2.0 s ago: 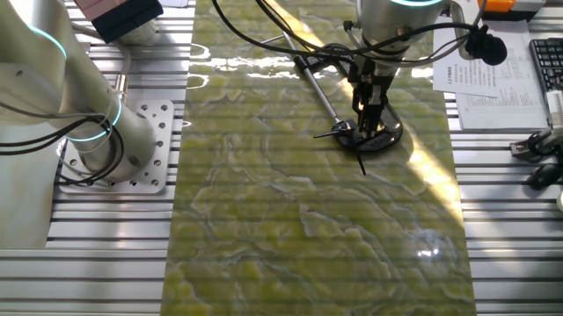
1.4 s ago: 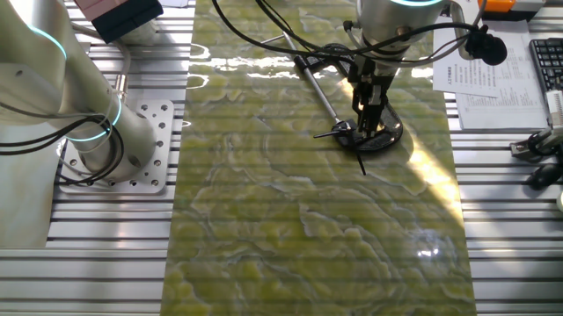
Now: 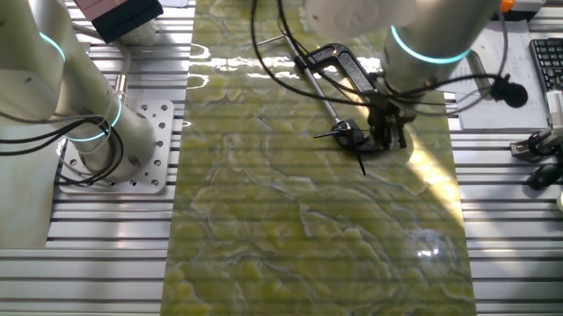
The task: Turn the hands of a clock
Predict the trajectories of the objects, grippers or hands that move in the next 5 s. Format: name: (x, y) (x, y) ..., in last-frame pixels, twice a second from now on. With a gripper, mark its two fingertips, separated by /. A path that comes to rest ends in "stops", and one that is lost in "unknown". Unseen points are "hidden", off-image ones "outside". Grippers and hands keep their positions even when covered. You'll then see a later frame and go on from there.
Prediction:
long black clock hand: (357, 153) (357, 153) (357, 153) (357, 153) (357, 153) (357, 153) (355, 153) (352, 154) (348, 153) (344, 153) (341, 152)
gripper: (376, 144)/(376, 144) (382, 148)/(382, 148) (382, 148)/(382, 148) (379, 153)/(379, 153) (375, 158)/(375, 158) (370, 160)/(370, 160) (362, 161)/(362, 161) (357, 162)/(357, 162) (354, 162)/(354, 162) (346, 162)/(346, 162) (342, 162)/(342, 162)

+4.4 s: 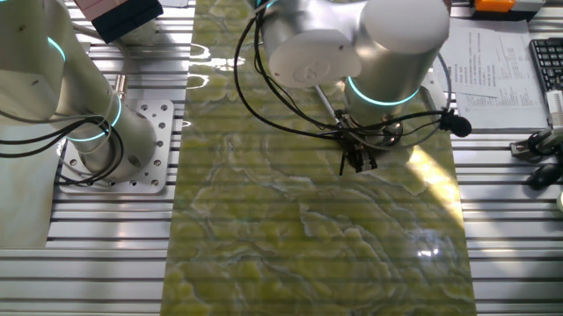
long black clock hand: (345, 153) (342, 152) (339, 151) (336, 150) (334, 149) stops
gripper: (352, 162)/(352, 162) (345, 162)/(345, 162) (341, 162)/(341, 162) (339, 162)/(339, 162) (336, 161)/(336, 161) (334, 162)/(334, 162) (334, 164)/(334, 164) (333, 160)/(333, 160) (336, 164)/(336, 164) (333, 157)/(333, 157) (334, 158)/(334, 158)

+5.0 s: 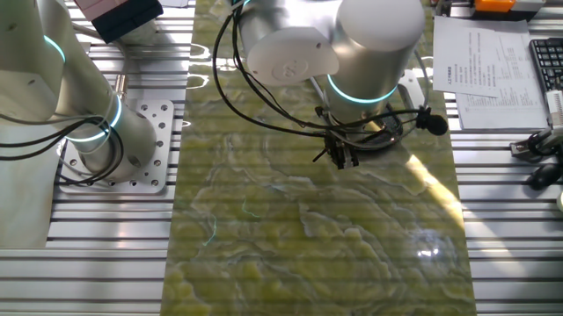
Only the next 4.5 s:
long black clock hand: (331, 146) (331, 146) (331, 146) (331, 146) (327, 141) (325, 137) (323, 133) stops
gripper: (334, 160)/(334, 160) (335, 163)/(335, 163) (335, 164)/(335, 164) (333, 157)/(333, 157) (329, 149)/(329, 149) (328, 141)/(328, 141) (327, 137)/(327, 137) (328, 134)/(328, 134) (340, 136)/(340, 136) (365, 138)/(365, 138)

